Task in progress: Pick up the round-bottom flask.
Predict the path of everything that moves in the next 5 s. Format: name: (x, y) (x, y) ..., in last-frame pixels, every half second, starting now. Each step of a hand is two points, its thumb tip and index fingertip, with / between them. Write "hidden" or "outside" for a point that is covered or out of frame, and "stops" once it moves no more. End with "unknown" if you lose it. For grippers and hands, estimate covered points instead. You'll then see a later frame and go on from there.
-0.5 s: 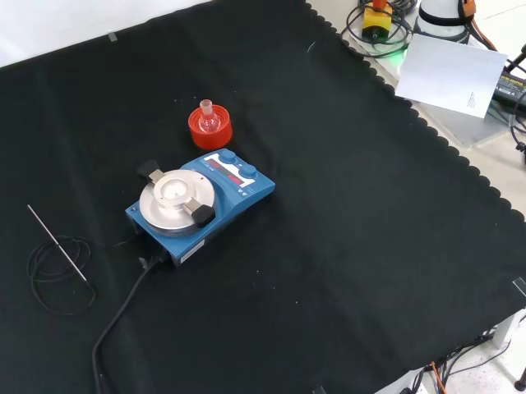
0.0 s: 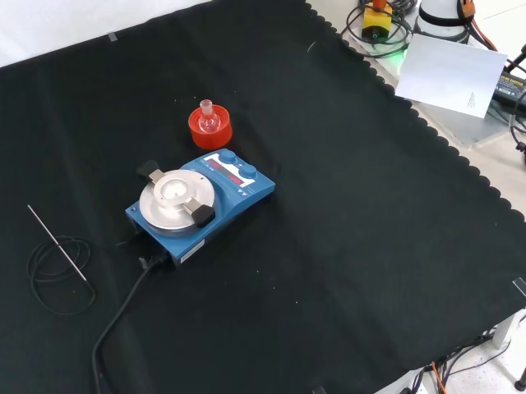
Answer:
white five-fingered robot hand: outside outside outside outside outside outside outside outside (219, 75)/(173, 69) (217, 86)/(172, 82) (216, 94)/(172, 90)

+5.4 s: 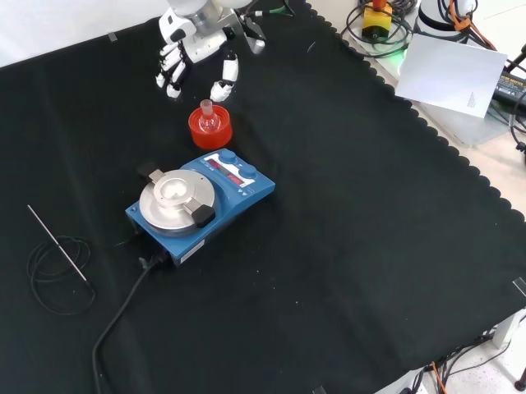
white five-fingered robot hand: (216, 98)/(173, 94) (216, 103)/(176, 101) (215, 107)/(181, 105) (214, 108)/(184, 106) (213, 108)/(188, 105) (212, 107)/(191, 105) (212, 109)/(192, 106) (214, 112)/(191, 110) (215, 113)/(193, 111) (215, 110)/(198, 108) (212, 103)/(196, 101)

